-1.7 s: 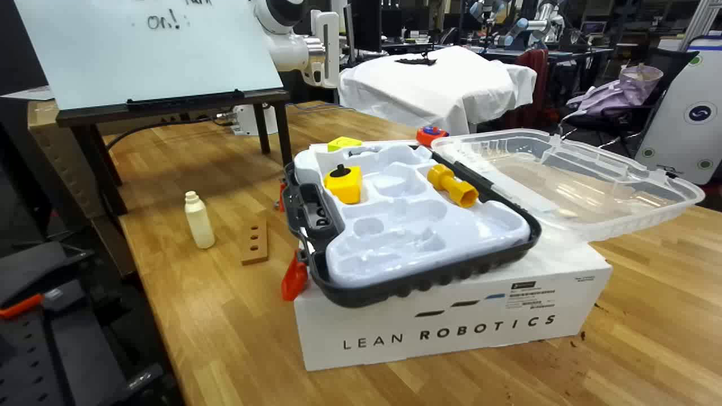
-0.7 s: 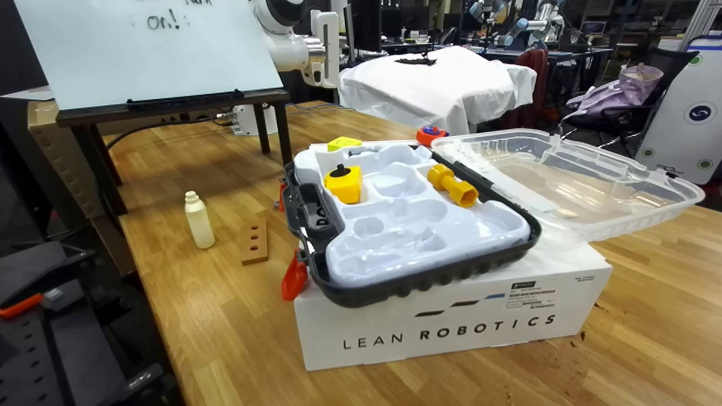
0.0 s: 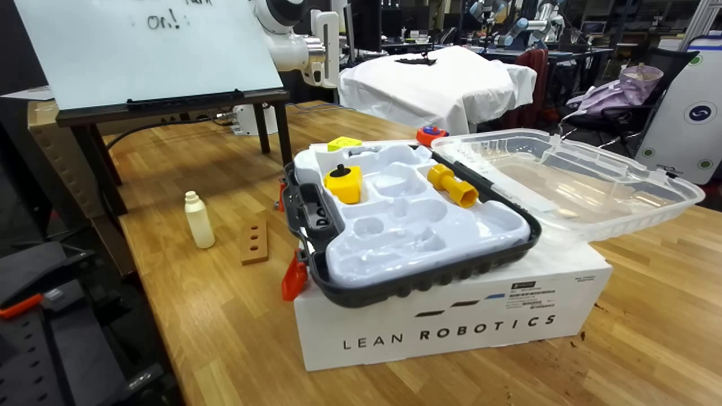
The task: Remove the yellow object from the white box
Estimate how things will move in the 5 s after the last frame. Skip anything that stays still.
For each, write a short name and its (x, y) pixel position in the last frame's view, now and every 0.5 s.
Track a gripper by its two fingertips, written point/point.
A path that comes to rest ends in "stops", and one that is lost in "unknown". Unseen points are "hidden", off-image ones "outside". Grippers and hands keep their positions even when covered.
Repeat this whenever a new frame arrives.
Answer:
gripper: outside outside outside outside outside (392, 44)/(360, 23) (391, 44)/(359, 22) (422, 46)/(385, 31) (397, 82)/(377, 71) (381, 84)/(366, 73) (371, 92)/(356, 81)

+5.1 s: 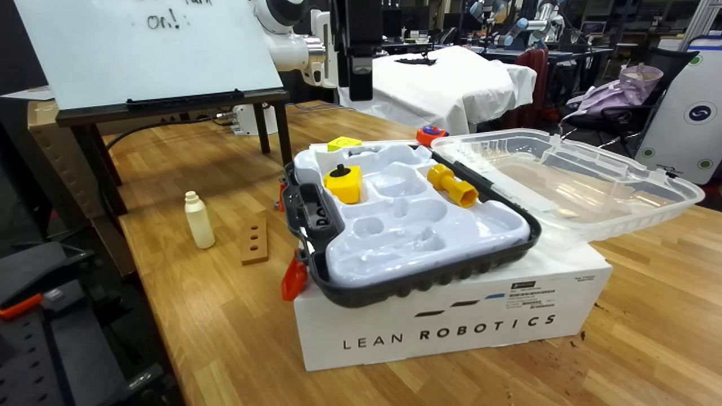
gripper: (362, 98)/(348, 87) (335, 119)/(324, 105) (326, 131)/(319, 114) (323, 132)/(319, 115) (322, 147)/(328, 125) (324, 159)/(330, 137) (324, 159)/(330, 137) (323, 173)/(329, 150) (346, 183)/(349, 159) (348, 193)/(351, 168) (343, 189)/(346, 165)

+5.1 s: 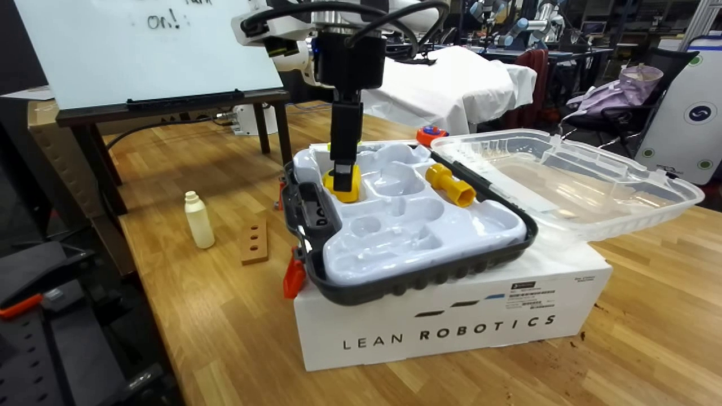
yellow toy tape measure with black knob: (342, 183) (341, 181) (342, 177) (344, 168) (347, 136) (329, 111) (313, 98) (318, 95) (337, 95) (356, 95) (361, 95)
gripper: (343, 189)/(345, 165) (340, 189)/(342, 169) (339, 189)/(342, 171) (343, 178)/(345, 160) (347, 142)/(348, 126) (330, 116)/(330, 102) (314, 98)/(311, 86) (321, 94)/(313, 84) (347, 94)/(336, 85) (363, 94)/(352, 86) (370, 96)/(358, 88)

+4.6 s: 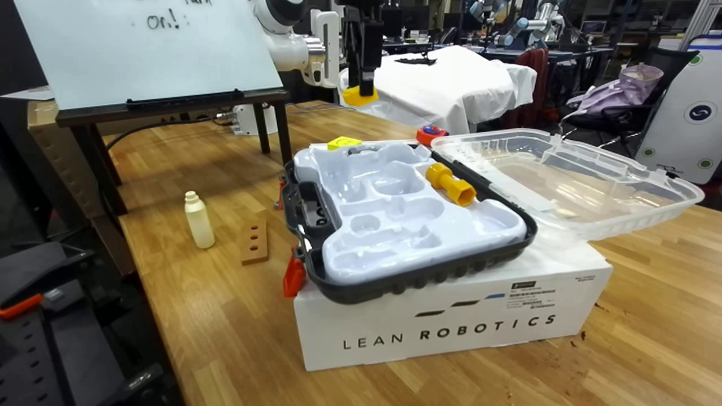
yellow toy tape measure with black knob: (360, 95) (361, 95) (363, 94) (373, 95) (388, 113) (393, 124) (389, 133) (390, 139) (396, 140) stops
gripper: (367, 96)/(356, 87) (370, 96)/(358, 88) (368, 94)/(358, 85) (380, 99)/(373, 87) (394, 119)/(386, 107) (398, 129)/(391, 117) (395, 141)/(387, 129) (395, 143)/(387, 131) (397, 141)/(386, 125) (403, 126)/(388, 112) (388, 88)/(360, 76)

